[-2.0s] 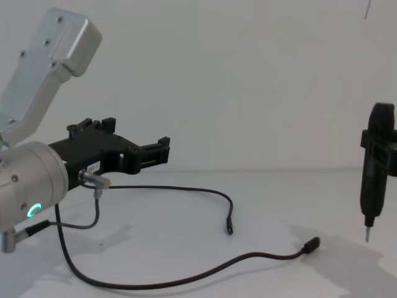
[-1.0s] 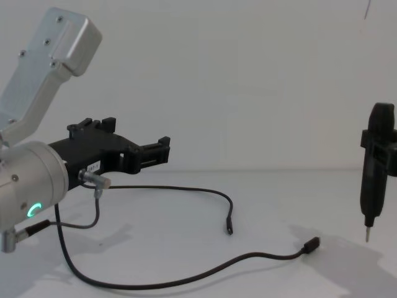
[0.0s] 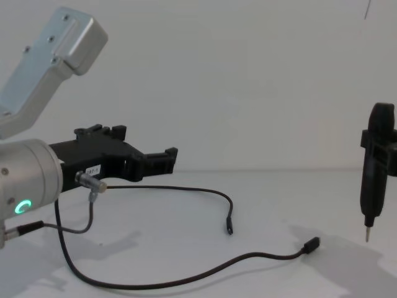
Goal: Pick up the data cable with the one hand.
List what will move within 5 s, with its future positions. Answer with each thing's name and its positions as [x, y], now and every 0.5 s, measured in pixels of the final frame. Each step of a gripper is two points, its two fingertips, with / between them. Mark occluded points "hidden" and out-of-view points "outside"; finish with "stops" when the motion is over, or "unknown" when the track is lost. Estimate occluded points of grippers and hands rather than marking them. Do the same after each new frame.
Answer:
black data cable: [170, 240] [170, 240] [170, 240] [170, 240] [170, 240] [170, 240] [169, 238] [165, 235] [162, 228] [159, 220] [157, 216]
black voltage tester pen: [376, 166] [376, 166] [376, 166] [376, 166] [376, 166] [376, 166] [376, 166] [376, 163] [372, 131] [366, 93] [352, 79]
robot's left gripper: [128, 127]/[177, 150] [142, 151]/[184, 178] [174, 184]/[215, 211] [209, 206]/[253, 232] [225, 226]/[272, 254] [237, 237]/[276, 260] [249, 245]/[265, 255] [253, 245]/[256, 247] [250, 225]/[253, 227] [235, 204]/[238, 207] [230, 198]/[232, 200]
robot's right gripper: [367, 140]/[383, 138] [367, 140]/[383, 138] [367, 140]/[383, 138] [367, 140]/[383, 138] [367, 140]/[383, 138] [367, 140]/[383, 138] [367, 140]/[383, 138] [367, 140]/[384, 137] [369, 99]/[385, 98] [363, 59]/[379, 59] [345, 51]/[360, 52]

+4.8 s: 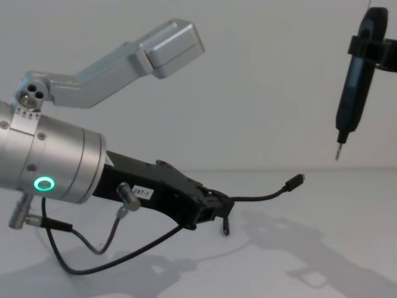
black voltage tester pen: [360, 75] [340, 84] [329, 91] [322, 96] [320, 96] [317, 96] [315, 97] [315, 96] [317, 94] [320, 96] [322, 97]
robot's right gripper: [354, 48]/[369, 49] [333, 59]/[347, 60] [320, 68]/[334, 69] [315, 71]/[328, 72] [314, 71]/[327, 72] [311, 71]/[324, 72] [309, 71]/[322, 73] [309, 70]/[323, 72] [311, 69]/[325, 70] [316, 70]/[329, 72] [317, 71]/[330, 73]

